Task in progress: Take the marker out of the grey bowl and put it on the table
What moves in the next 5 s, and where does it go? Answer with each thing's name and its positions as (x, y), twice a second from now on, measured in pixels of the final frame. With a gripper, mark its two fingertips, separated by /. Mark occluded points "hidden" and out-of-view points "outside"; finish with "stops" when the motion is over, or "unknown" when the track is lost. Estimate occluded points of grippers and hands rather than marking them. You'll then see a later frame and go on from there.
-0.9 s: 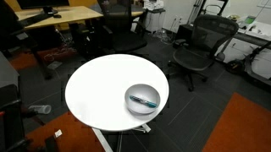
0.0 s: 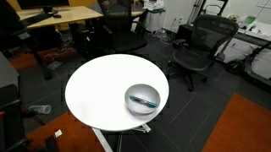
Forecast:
gripper: (35, 44)/(28, 34) (48, 42)/(43, 30) (63, 46)/(65, 31) (78, 56)/(83, 39) (98, 72)/(104, 53) (120, 87)/(125, 68) (132, 94)/(136, 77) (139, 100)/(141, 85) (142, 102)/(144, 88) (143, 106)/(145, 92) (144, 110)/(146, 95)

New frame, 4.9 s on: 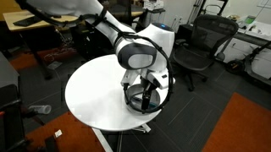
teal and black marker: (143, 102) (143, 102) (143, 104) (145, 95) (140, 80) (127, 72) (107, 73) (96, 73) (93, 77) (92, 81) (93, 85)
gripper: (144, 109)/(146, 95) (144, 111)/(146, 101) (145, 108)/(145, 105) (147, 100)/(147, 97) (147, 82)/(147, 79) (132, 73)/(132, 71) (111, 74)/(111, 72) (100, 74)/(100, 72) (97, 78)/(97, 75) (97, 82)/(97, 80) (96, 85)/(97, 80)

